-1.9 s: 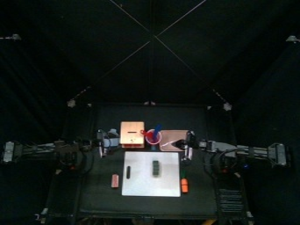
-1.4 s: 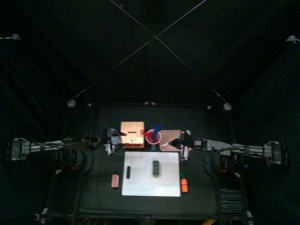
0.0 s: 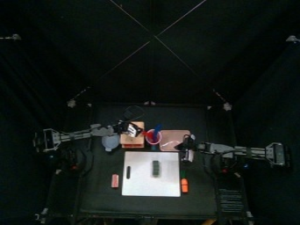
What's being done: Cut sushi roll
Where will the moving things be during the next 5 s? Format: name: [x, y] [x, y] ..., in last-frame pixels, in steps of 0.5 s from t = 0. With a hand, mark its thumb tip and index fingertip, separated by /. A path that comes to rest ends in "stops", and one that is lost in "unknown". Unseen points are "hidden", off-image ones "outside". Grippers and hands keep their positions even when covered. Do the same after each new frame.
human hand: outside outside outside outside outside outside [168, 223]/[163, 217] [167, 223]/[162, 219] [170, 223]/[165, 222] [178, 223]/[173, 223] outside
robot's left gripper: [139, 129] [133, 134] [124, 134] [123, 134] [123, 134] [122, 134] [114, 131] [113, 130] stops
robot's right gripper: [177, 147] [168, 140] [156, 140] [146, 134] [151, 129] [150, 133] [143, 129] [142, 130] [143, 133] [146, 131] [150, 126]

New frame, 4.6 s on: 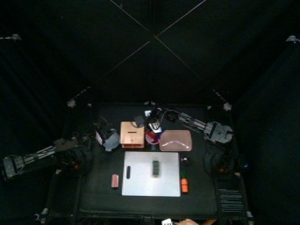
red plastic knife: [151, 134] [152, 132] [150, 131] [151, 134] [153, 137] [153, 138] [154, 139] [152, 148] [152, 150] [151, 153] [149, 157]
robot's left gripper: [112, 129] [112, 129] [115, 131] [125, 133] [138, 140] [145, 140] [145, 143] [141, 152] [141, 154] [140, 157] [135, 158]
robot's right gripper: [148, 130] [151, 126] [153, 125] [160, 132] [162, 136] [164, 139] [167, 140] [167, 150] [166, 159] stops

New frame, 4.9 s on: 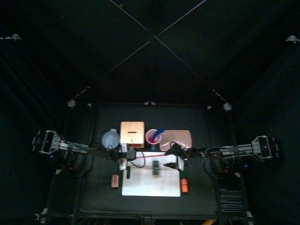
red plastic knife: [149, 156] [150, 159] [153, 159] [155, 160] [156, 160] [158, 162] [159, 163] [160, 164] [160, 165] [163, 167] [163, 168]
robot's left gripper: [135, 159] [137, 161] [140, 161] [142, 162] [142, 161] [145, 163] [147, 163] [147, 163] [146, 164] [147, 168] [147, 169]
robot's right gripper: [167, 158] [166, 154] [166, 154] [167, 157] [166, 159] [170, 164] [171, 164] [172, 164] [171, 166] [175, 168] [175, 169]

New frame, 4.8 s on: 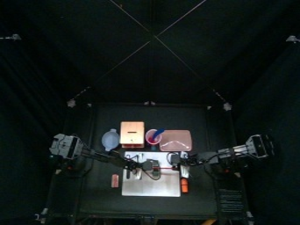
red plastic knife: [163, 168] [163, 169] [162, 171] [162, 174] [164, 175] stops
green sushi roll piece: [156, 175] [156, 175] [156, 177] [156, 179] [156, 179] [156, 179] [156, 179] [156, 179] [156, 179] [155, 180] [155, 181]
robot's left gripper: [147, 169] [147, 169] [147, 171] [146, 175] [147, 178] stops
robot's right gripper: [175, 169] [174, 169] [174, 170] [174, 175] [177, 177] [177, 178] [176, 178] [176, 178] [176, 178] [175, 178] [174, 181]

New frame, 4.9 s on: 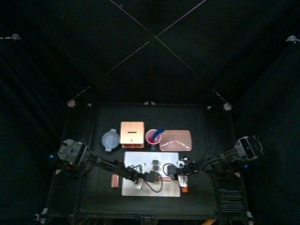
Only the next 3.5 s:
red plastic knife: [162, 178] [165, 171] [169, 167] [174, 167] [177, 168] [175, 170] [172, 173] [172, 173]
robot's left gripper: [147, 177] [147, 175] [150, 160] [149, 157] [140, 160] [136, 156] [134, 155] [131, 151]
robot's right gripper: [174, 179] [175, 177] [182, 169] [192, 170] [185, 171] [181, 180] [174, 170] [174, 158]

